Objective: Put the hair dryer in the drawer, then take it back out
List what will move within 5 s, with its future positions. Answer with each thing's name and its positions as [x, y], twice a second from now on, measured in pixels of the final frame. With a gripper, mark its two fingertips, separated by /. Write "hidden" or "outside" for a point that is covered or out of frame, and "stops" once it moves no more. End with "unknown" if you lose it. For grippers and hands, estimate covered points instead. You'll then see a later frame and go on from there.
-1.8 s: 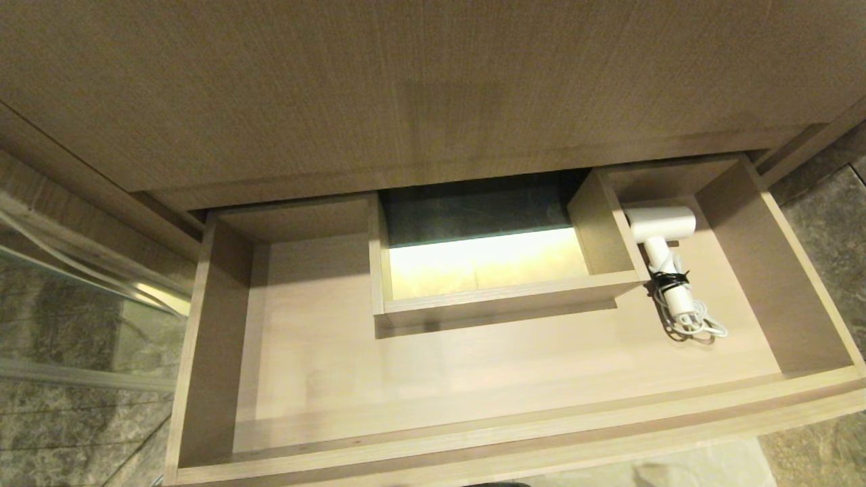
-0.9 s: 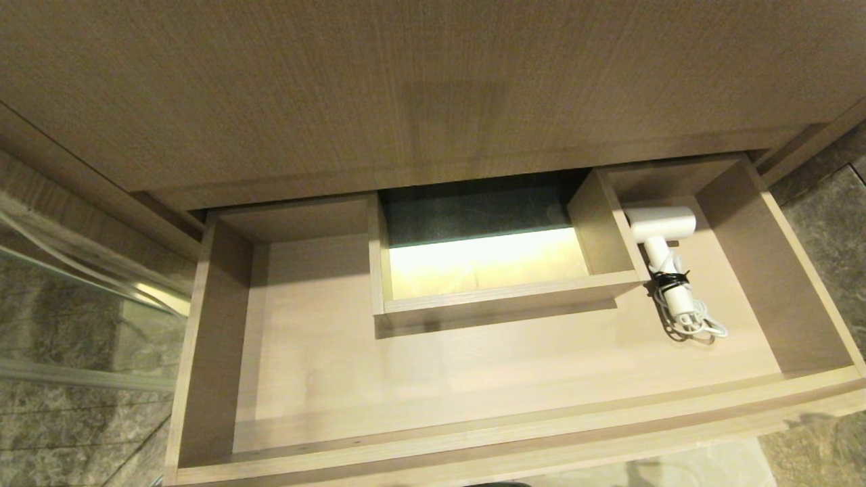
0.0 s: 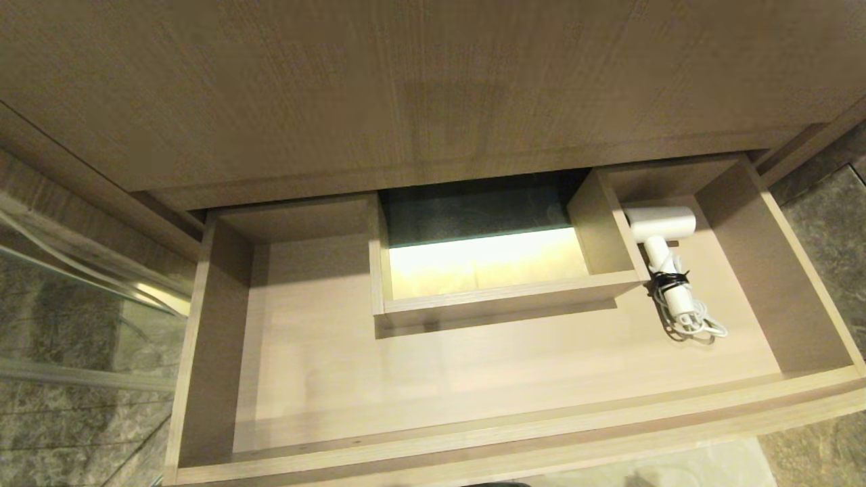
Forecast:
white hair dryer: [670, 264] [670, 264] [670, 264] [667, 261] [649, 221] [624, 167] hidden hidden hidden hidden hidden
light wooden drawer: [498, 325] [498, 325] [498, 325] [497, 322] [491, 281] [483, 232] [477, 202] [475, 190] stops
robot's right gripper: outside outside [827, 438]/[829, 438] [787, 429]/[789, 429] [764, 344]/[767, 344] [789, 221]/[791, 221] [816, 260]/[819, 260] [810, 263]/[813, 263] [716, 192]/[718, 191] [597, 215]/[598, 213] [616, 187]/[616, 185]

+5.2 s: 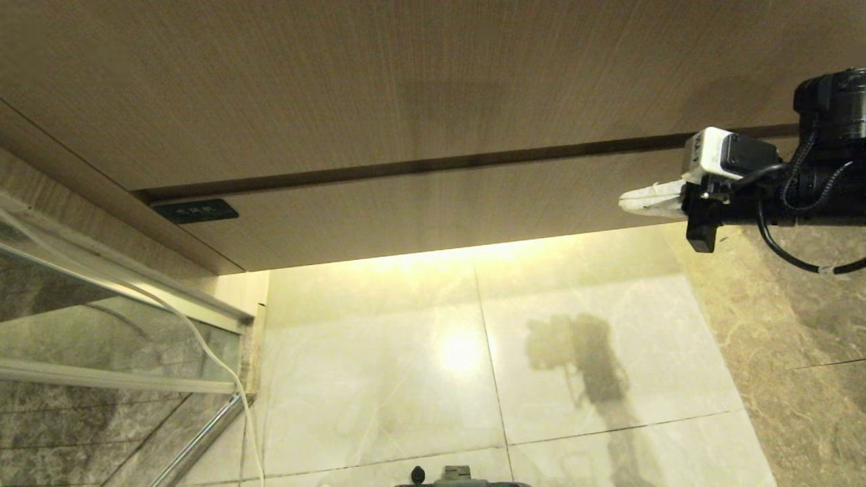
robot's right gripper: [622, 188]/[622, 187] [635, 201]/[635, 199] [630, 190]/[631, 188] [633, 206]/[633, 200] [628, 231]/[625, 180] [618, 223]/[618, 157] [599, 211]/[606, 144] [586, 196]/[601, 130] [578, 199]/[593, 135] [569, 199]/[585, 138] [567, 213]/[581, 154]

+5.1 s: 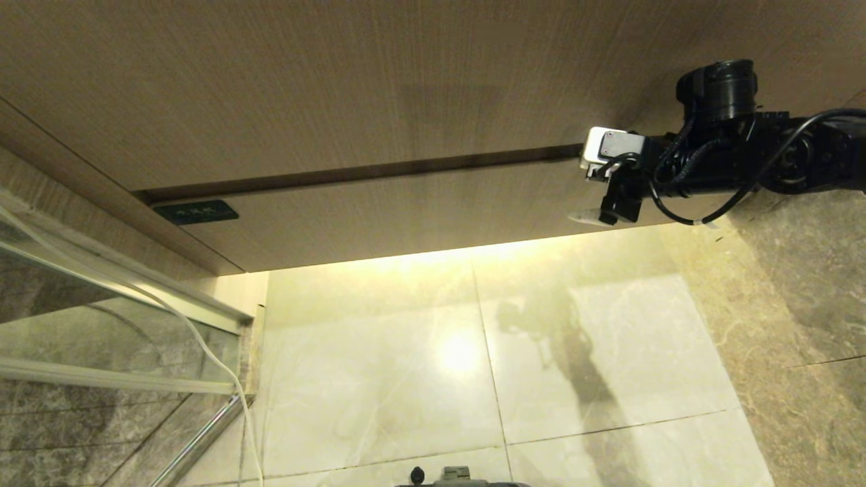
white hair dryer: hidden hidden hidden hidden [631, 183] [643, 211] [642, 206] [653, 232] [664, 254] [670, 264] [670, 264]
light wooden drawer: [474, 185] [475, 189] [477, 200] [480, 218] [484, 247] [488, 270] [488, 265] [492, 292] [496, 315] [498, 325] [498, 325]
robot's right gripper: [565, 216]/[579, 158] [562, 229]/[574, 172] [569, 245]/[579, 187] [578, 260]/[587, 201] [604, 313]/[610, 251] [620, 317]/[641, 262] [685, 377]/[709, 309] [698, 355]/[732, 294] [733, 304]/[762, 273] [769, 271]/[771, 271] [746, 247]/[779, 248]

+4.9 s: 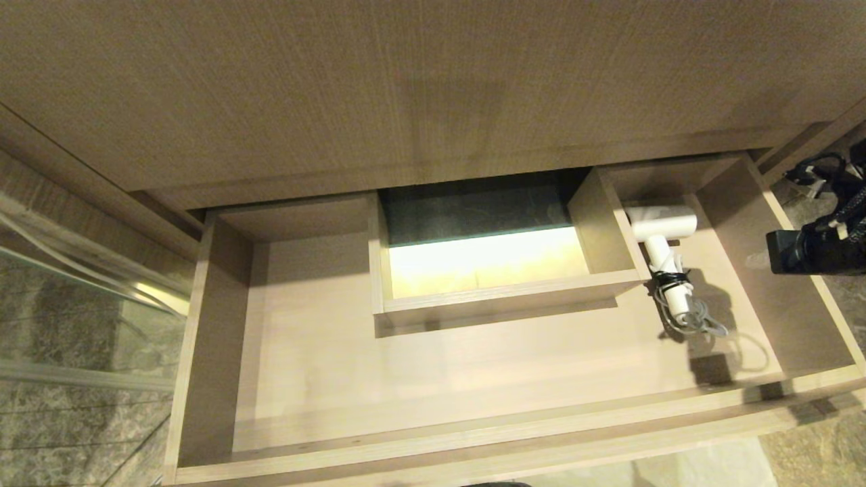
white hair dryer: [670, 264] [670, 264] [670, 264] [670, 264] [674, 264] [705, 266] [772, 264] [846, 261] hidden hidden hidden
robot's right gripper: [755, 253]/[775, 252] [693, 235]/[741, 242] [654, 238]/[706, 247] [637, 244]/[689, 253] [642, 245]/[668, 249] [671, 250]/[695, 250] [722, 240]/[752, 237] [857, 243]/outside outside outside outside

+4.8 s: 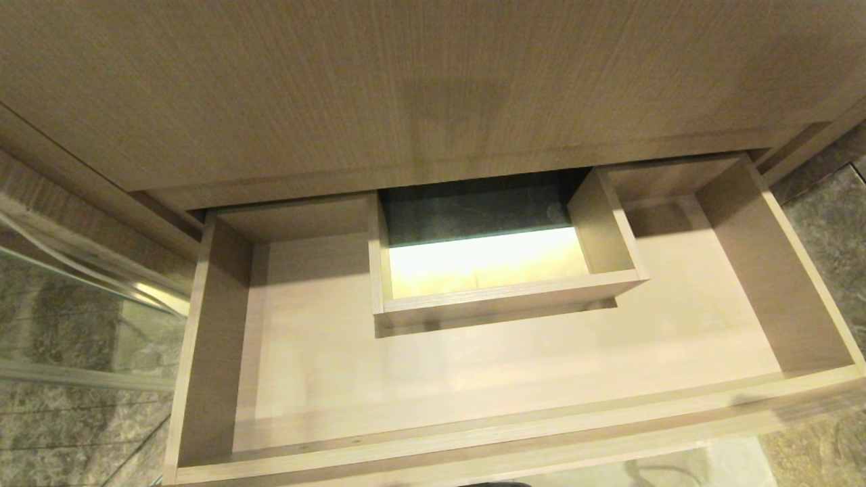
light wooden drawer: [498, 325] [498, 331] [494, 342] [493, 347] [492, 351] [492, 360] [494, 384] [498, 418] [499, 438] stops

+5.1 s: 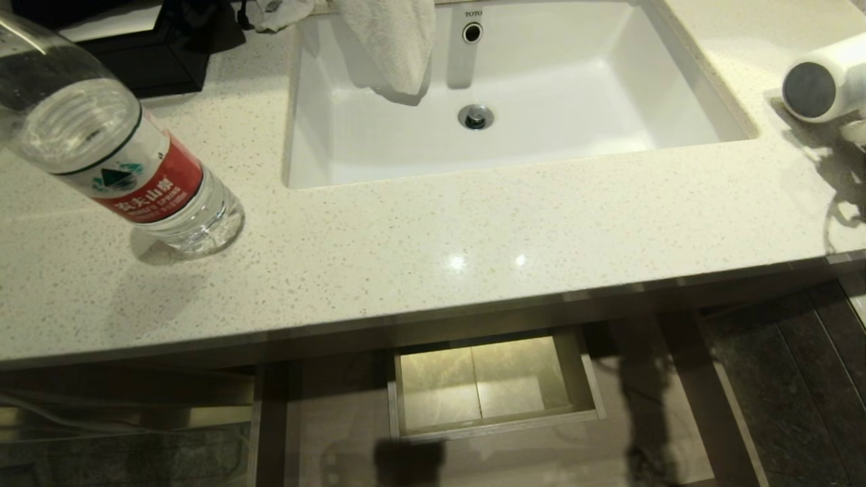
white hair dryer: [858, 108] [856, 110] [855, 111] [845, 96] [827, 71] [810, 46] [839, 16] hidden hidden hidden hidden
light wooden drawer: [499, 440] [499, 440] [499, 440] [498, 425] [496, 400] [494, 376] [495, 363] [496, 356] [498, 350] [500, 345] [501, 342]
robot's right gripper: outside [856, 104]/outside outside outside outside stops

